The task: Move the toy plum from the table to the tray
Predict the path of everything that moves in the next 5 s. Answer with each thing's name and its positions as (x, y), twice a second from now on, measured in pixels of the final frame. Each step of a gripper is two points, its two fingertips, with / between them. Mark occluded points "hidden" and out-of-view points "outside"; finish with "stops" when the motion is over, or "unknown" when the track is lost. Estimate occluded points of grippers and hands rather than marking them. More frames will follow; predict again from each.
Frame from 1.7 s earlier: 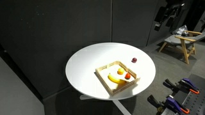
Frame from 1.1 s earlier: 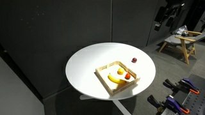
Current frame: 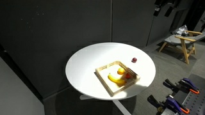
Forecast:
gripper: (166, 17)/(155, 16) (162, 19)/(152, 19) (160, 22)/(151, 23) (159, 23)/(150, 24) (159, 23)/(150, 24) (159, 23)/(150, 24) (156, 27)/(147, 28) (153, 32)/(144, 33) (151, 36)/(143, 37) (149, 40)/(141, 41) (147, 43)/(139, 45)

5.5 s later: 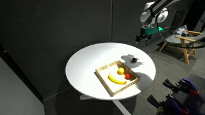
gripper: (146, 44)/(138, 45) (146, 44)/(138, 46) (144, 48)/(136, 50) (141, 51)/(134, 53) (139, 52)/(132, 54) (138, 54)/(132, 56) (138, 55)/(131, 57) (138, 56)/(132, 58) (138, 58)/(132, 59) (137, 58)/(133, 59) (136, 56)/(132, 58)

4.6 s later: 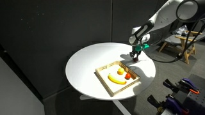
dark purple toy plum: (136, 60) (135, 57) (133, 55) (131, 56) (128, 58) (125, 61) (122, 64) (121, 65) (121, 65) (119, 67) (116, 71)
gripper: (137, 58)/(133, 59) (136, 56)/(132, 57) (134, 53)/(131, 54) (132, 54)/(128, 55) (129, 56)/(125, 58) (126, 59)/(122, 61) (122, 62)/(119, 64) (121, 63)/(118, 65) (121, 63)/(118, 65) (123, 61)/(117, 65) (126, 59)/(120, 62)

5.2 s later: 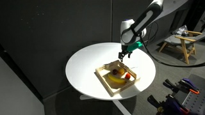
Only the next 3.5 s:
gripper: (128, 58)/(122, 61) (135, 54)/(127, 58) (141, 51)/(133, 54) (145, 47)/(137, 50) (149, 44)/(142, 47) (151, 43)/(143, 45) stops

